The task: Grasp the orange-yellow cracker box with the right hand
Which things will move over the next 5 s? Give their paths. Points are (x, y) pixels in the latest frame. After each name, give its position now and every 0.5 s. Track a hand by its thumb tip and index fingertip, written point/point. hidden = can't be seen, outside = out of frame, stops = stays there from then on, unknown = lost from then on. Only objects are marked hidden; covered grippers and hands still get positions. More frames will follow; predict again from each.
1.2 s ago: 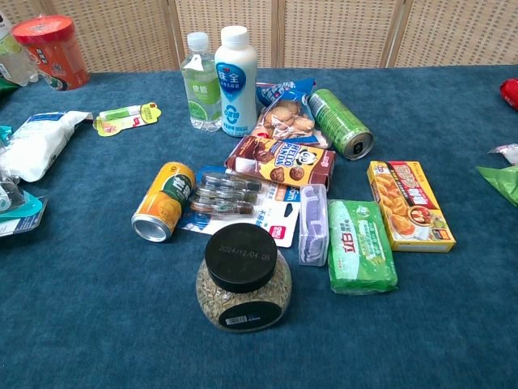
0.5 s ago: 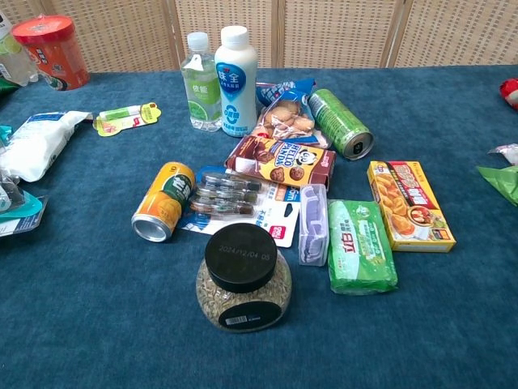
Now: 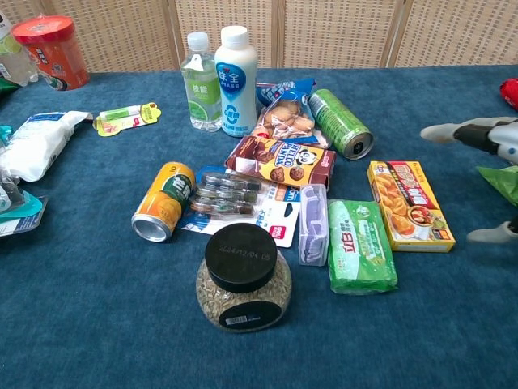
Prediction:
orange-yellow cracker box: (411, 206) (411, 206) (409, 202) (405, 192) (405, 186) (405, 186) (408, 183) (415, 178) stops
five-fingered robot hand: (469, 237)/(422, 133) (449, 238)/(406, 137) (448, 242)/(405, 143) (459, 208)/(421, 116) (468, 189)/(432, 99) (432, 217)/(390, 126) (414, 218)/(376, 131) (440, 203)/(403, 121) (437, 204)/(399, 129) (425, 201)/(392, 132) (423, 202)/(394, 136)

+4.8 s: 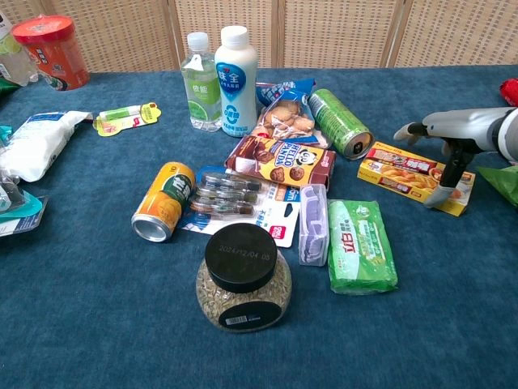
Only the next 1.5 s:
orange-yellow cracker box: (416, 178) (416, 180) (423, 174) (414, 108)
five-fingered robot hand: (426, 204)/(395, 137) (418, 199)/(393, 134) (422, 193)/(401, 134) (416, 127)/(400, 64)

